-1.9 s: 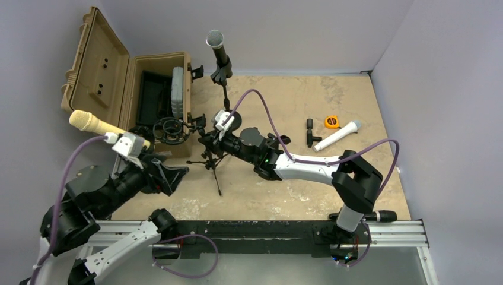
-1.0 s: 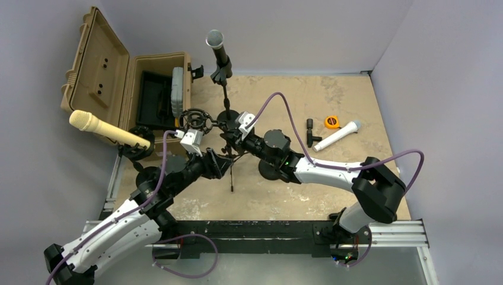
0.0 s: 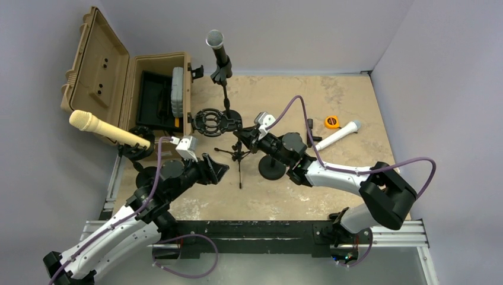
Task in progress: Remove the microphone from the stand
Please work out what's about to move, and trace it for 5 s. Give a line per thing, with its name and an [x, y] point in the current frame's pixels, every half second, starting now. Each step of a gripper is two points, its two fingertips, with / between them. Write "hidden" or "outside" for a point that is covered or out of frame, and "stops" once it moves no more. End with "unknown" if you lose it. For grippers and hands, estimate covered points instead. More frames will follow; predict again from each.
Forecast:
robot's left gripper: [215, 164]/[228, 166] [223, 159]/[232, 158] [228, 155]/[235, 153] [235, 151]/[239, 149] [237, 151]/[239, 149] [238, 152]/[238, 149] [237, 153]/[238, 147] [231, 153]/[236, 150] [235, 150]/[238, 149] [242, 149]/[242, 146] [242, 149]/[241, 143]

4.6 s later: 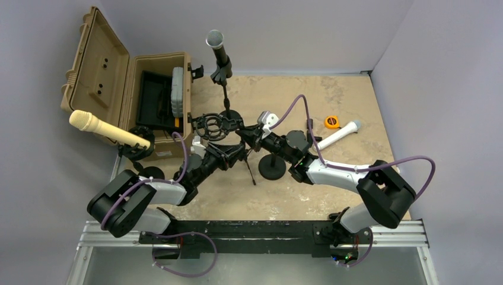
robot's left gripper: [243, 148]/[242, 145] [241, 150]/[241, 144] [236, 153]/[239, 148] [238, 150]/[239, 148] [237, 151]/[237, 148] [235, 154]/[237, 147] [231, 163]/[236, 157] [225, 166]/[231, 165] [217, 165]/[224, 171] [209, 159]/[218, 168] [206, 158]/[215, 168]
robot's right gripper: [236, 130]/[237, 129] [234, 132]/[235, 130] [233, 134]/[233, 133] [234, 133]/[234, 132] [233, 134]/[234, 132] [233, 134]/[233, 133] [233, 132]/[234, 131] [230, 133]/[238, 124] [234, 134]/[247, 120] [229, 104]/[243, 96] [229, 111]/[240, 107]

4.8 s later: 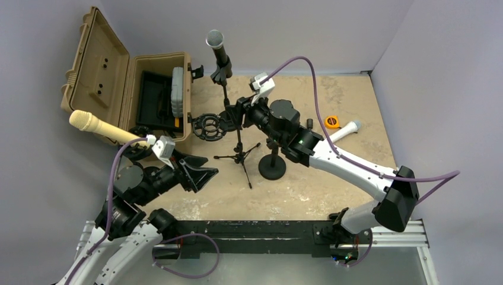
robot's left gripper: [208, 159]/[217, 168] [202, 155]/[211, 166] [199, 156]/[209, 166] [200, 154]/[212, 164] [211, 153]/[223, 160] [222, 161]/[232, 165] [226, 154]/[236, 155] [237, 143]/[245, 145] [241, 145]/[247, 146] [243, 146]/[245, 145] [243, 148]/[244, 145]
robot's right gripper: [227, 106]/[238, 100] [229, 112]/[239, 108] [230, 116]/[239, 113] [231, 118]/[241, 114] [227, 126]/[244, 115] [237, 129]/[252, 113] [235, 127]/[251, 110] stops

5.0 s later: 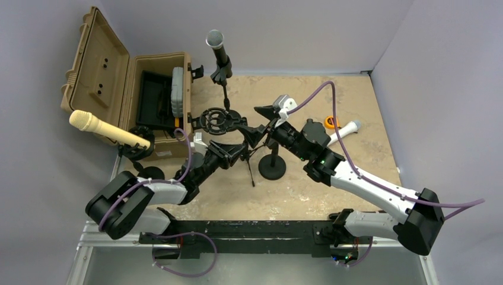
tripod stand with shock mount: [230, 135] [231, 135] [231, 135] [231, 135] [234, 144] [238, 153] stops
robot's left gripper: [243, 148]/[244, 145] [243, 150]/[241, 142] [233, 158]/[234, 149] [226, 160]/[232, 158] [221, 148]/[227, 157] [211, 133]/[224, 142] [207, 106]/[225, 109] [193, 105]/[213, 111] [195, 107]/[214, 113] [197, 107]/[216, 113] [199, 105]/[222, 111]
robot's right gripper: [238, 125]/[254, 108] [238, 125]/[254, 108] [238, 122]/[255, 108] [234, 113]/[253, 101] [240, 122]/[258, 113] [240, 120]/[258, 111] [243, 104]/[264, 94] [219, 61]/[243, 44] [211, 52]/[232, 34] [211, 48]/[222, 38] [212, 48]/[219, 41]

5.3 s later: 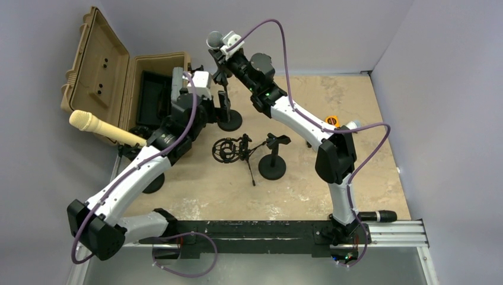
black microphone with grey head: [220, 52] [219, 53] [222, 50] [222, 48] [221, 48] [220, 49] [219, 49] [231, 51] [261, 54] [291, 57] [314, 96]
robot's left gripper: [205, 101]/[228, 104] [206, 87]/[229, 89] [209, 78]/[230, 80] [219, 79]/[219, 80] [199, 76]/[219, 76] [207, 63]/[222, 71] [213, 68]/[226, 76] [214, 72]/[220, 75] [216, 74]/[224, 79] [217, 75]/[228, 80] [209, 81]/[231, 87]
robot's right gripper: [211, 49]/[218, 42] [209, 50]/[215, 43] [211, 48]/[218, 41] [212, 44]/[219, 37] [210, 46]/[217, 39] [208, 47]/[214, 40] [207, 48]/[213, 41] [207, 44]/[213, 37] [205, 24]/[212, 16] [263, 13]/[274, 10] [314, 81]/[323, 84]

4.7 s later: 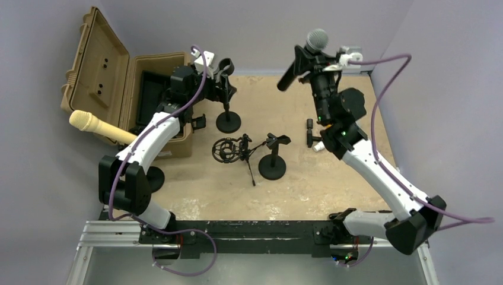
black microphone with grey head: [303, 58] [319, 108] [333, 138] [338, 154] [335, 153] stops
robot's left gripper: [216, 81]/[235, 89] [198, 74]/[222, 79] [194, 70]/[221, 77] [196, 71]/[222, 79] [197, 71]/[223, 80] [198, 70]/[223, 79] [195, 73]/[222, 83] [181, 80]/[210, 90] [185, 82]/[213, 92] stops
robot's right gripper: [298, 45]/[308, 45] [336, 92]/[343, 96] [350, 133]/[354, 139] [346, 143]/[349, 149] [345, 141]/[351, 154] [355, 127]/[364, 143] [285, 78]/[301, 82] [223, 89]/[234, 86] [217, 76]/[229, 78] stops

